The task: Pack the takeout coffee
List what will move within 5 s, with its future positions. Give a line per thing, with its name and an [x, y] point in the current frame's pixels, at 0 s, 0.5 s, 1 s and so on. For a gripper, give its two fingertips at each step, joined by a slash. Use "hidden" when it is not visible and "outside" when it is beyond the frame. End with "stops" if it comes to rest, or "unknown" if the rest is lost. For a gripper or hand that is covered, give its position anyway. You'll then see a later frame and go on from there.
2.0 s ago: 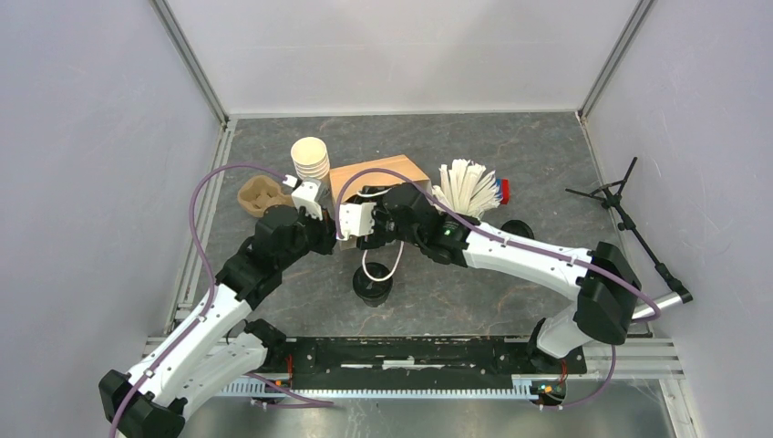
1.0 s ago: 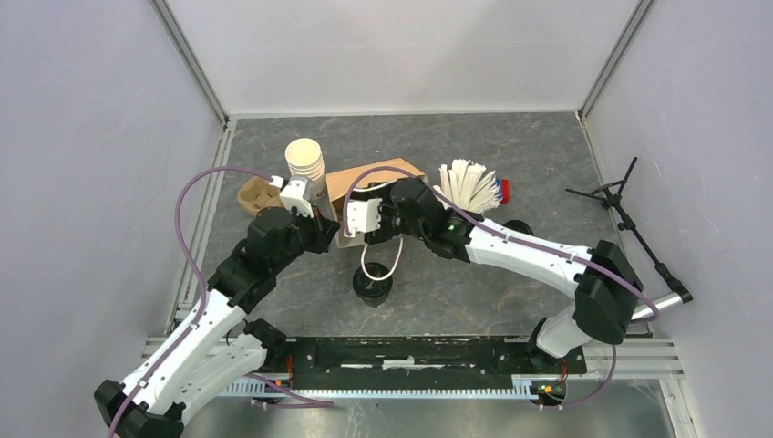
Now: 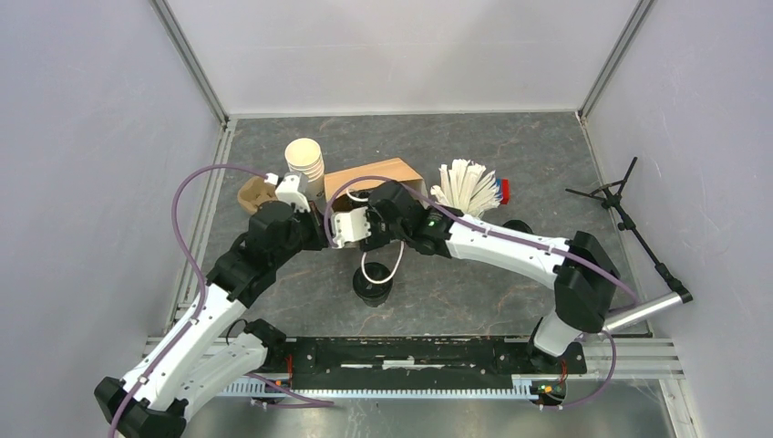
robot's left gripper: [336, 223]/[336, 223] [330, 210]/[330, 210] [321, 215]/[337, 214] [320, 219]/[338, 218] [330, 221]/[330, 221] stops
robot's right gripper: [380, 221]/[377, 191] [397, 228]/[398, 196] [390, 227]/[392, 196] [385, 224]/[388, 192] [377, 216]/[381, 185] [360, 215]/[365, 185] [360, 211]/[368, 184] [367, 210]/[376, 183] [376, 211]/[378, 183] [374, 212]/[375, 182] [367, 215]/[369, 183]

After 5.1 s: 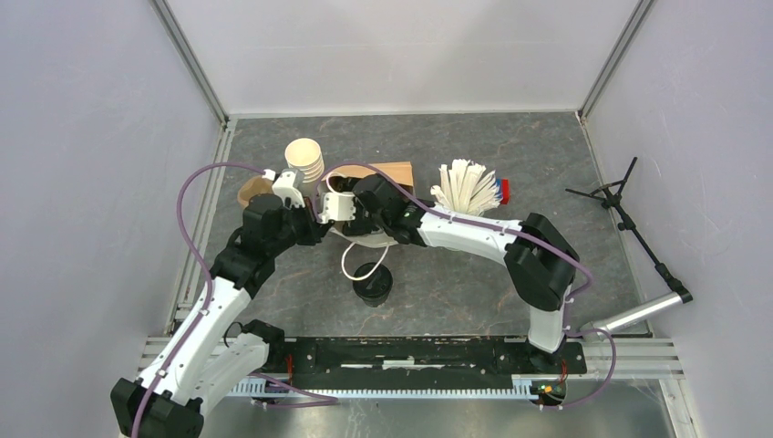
robot's right gripper: [366, 214]/[368, 183] [363, 216]/[367, 183] [365, 218]/[369, 184] [364, 220]/[368, 186] [365, 226]/[369, 190] [372, 224]/[375, 198] [377, 213]/[378, 201] [367, 209]/[369, 198] [358, 207]/[360, 197] [356, 204]/[359, 194] [356, 197]/[360, 188]

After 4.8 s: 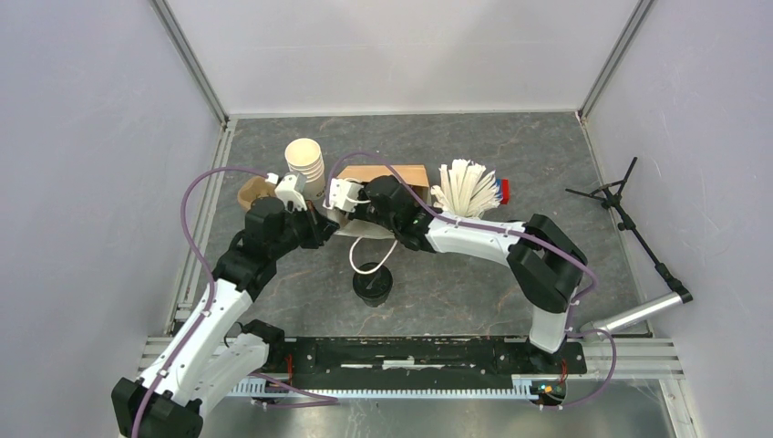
brown paper bag: [379, 202] [379, 202] [379, 202] [379, 202] [378, 202] [386, 202] [389, 203] [377, 204] [370, 203] [368, 201] [367, 190]
black-lidded coffee cup: hidden hidden hidden hidden hidden [376, 195] [379, 196] [364, 198] [356, 200] [356, 197] [350, 188]
robot's left gripper: [338, 225]/[338, 225] [338, 225]/[338, 225] [338, 225]/[338, 225] [338, 225]/[338, 225] [338, 226]/[338, 226] [338, 223]/[338, 223] [340, 218]/[340, 218] [331, 219]/[331, 219] [329, 218]/[329, 218] [328, 214]/[328, 214] [325, 202]/[325, 202]
robot's right gripper: [356, 198]/[360, 189] [355, 196]/[359, 187] [354, 196]/[358, 187] [361, 198]/[365, 187] [362, 202]/[367, 186] [370, 235]/[380, 196] [380, 244]/[392, 206] [364, 242]/[374, 205] [368, 257]/[370, 218] [380, 272]/[381, 229] [380, 302]/[381, 262]

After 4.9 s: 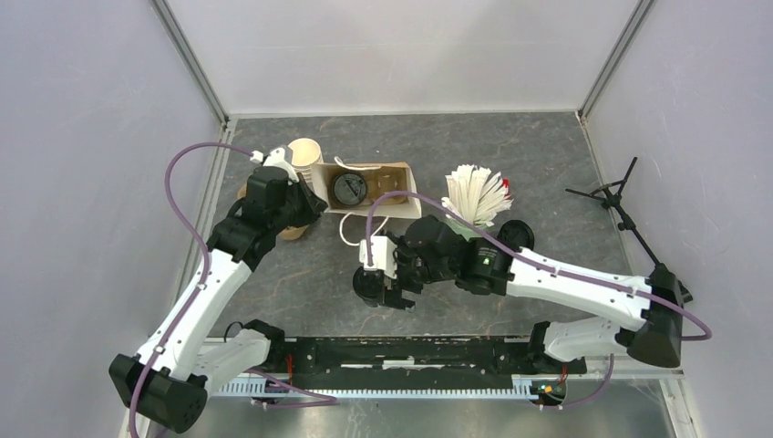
brown paper bag: [367, 190] [365, 186] [365, 186] [365, 186] [365, 186] [366, 189] [368, 198] [370, 205] [375, 211] [380, 212] [383, 213]
black-lidded coffee cup: [350, 189] [348, 186] [348, 186] [348, 186] [348, 186] [348, 186] hidden [358, 200] [360, 204] [361, 204] [367, 203]
black-lidded coffee cup: [372, 283] [372, 283] [372, 283] [372, 284] [372, 287] [370, 273] [363, 228] [367, 232] [363, 238] [361, 236] [369, 234]
robot's left gripper: [325, 203]/[325, 203] [324, 201]/[324, 201] [324, 201]/[324, 201] [324, 202]/[324, 202] [323, 202]/[323, 202] [326, 204]/[326, 204] [331, 214]/[331, 214] [331, 218]/[331, 218] [335, 228]/[335, 228] stops
robot's right gripper: [381, 302]/[382, 261] [361, 295]/[365, 257] [359, 291]/[365, 256] [365, 297]/[372, 262] [366, 295]/[372, 264] [368, 294]/[369, 258] [362, 240]/[372, 197] [371, 230]/[379, 191] [362, 235]/[364, 198] stops

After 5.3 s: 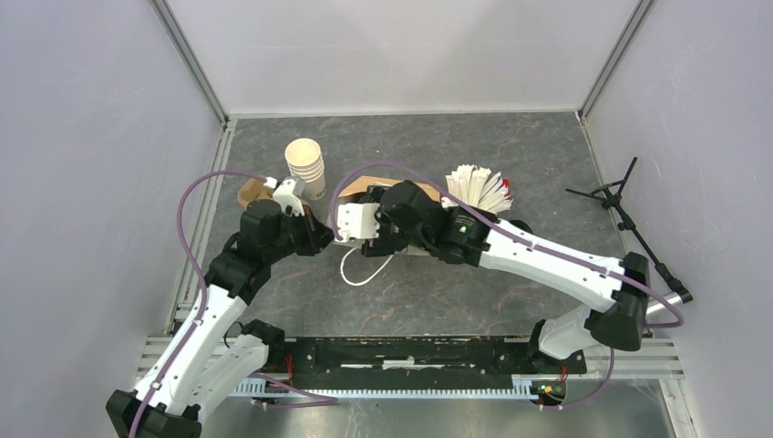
brown paper bag: [385, 215] [384, 218] [377, 219] [377, 219] [374, 219] [372, 224] [370, 228] [372, 225] [373, 223] stops
black-lidded coffee cup: [373, 202] [370, 208] [359, 211] [359, 211] [361, 211] [358, 219] [354, 226] [356, 226] [355, 224] stops
black-lidded coffee cup: [379, 233] [390, 239] [383, 242] [383, 242] [388, 248] [389, 252] [387, 255] [389, 255] [388, 250] [385, 238] [386, 233]
robot's left gripper: [336, 233]/[336, 233] [336, 234]/[336, 234] [324, 235]/[327, 235] [320, 224]/[333, 222] [327, 218]/[330, 217] [327, 220]/[327, 220] [322, 235]/[322, 235] [323, 238]/[332, 238] [329, 237]/[329, 237] [333, 239]/[333, 239] [334, 240]/[334, 240]
robot's right gripper: [383, 231]/[386, 195] [401, 236]/[401, 200] [387, 239]/[384, 203] [385, 239]/[381, 203] [390, 246]/[384, 210] [393, 248]/[385, 212] [397, 247]/[389, 212] [401, 251]/[393, 217] [396, 245]/[389, 212] [393, 235]/[388, 202] [390, 227]/[385, 194]

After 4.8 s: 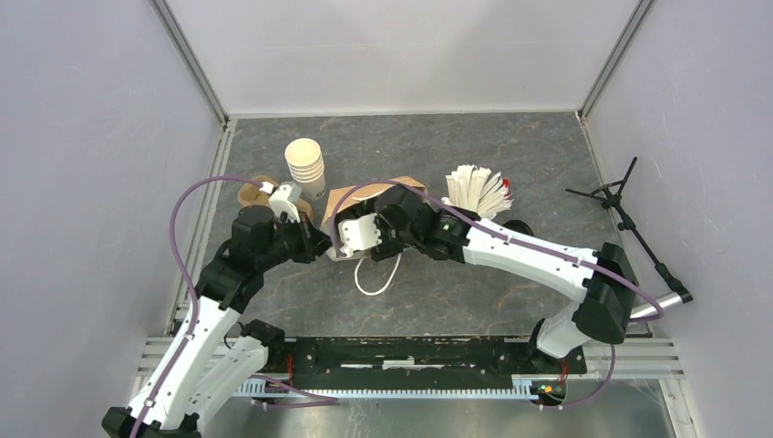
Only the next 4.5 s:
black-lidded coffee cup: [385, 232] [387, 235] [389, 233] [390, 228] [389, 226] [388, 224] [388, 223] stops

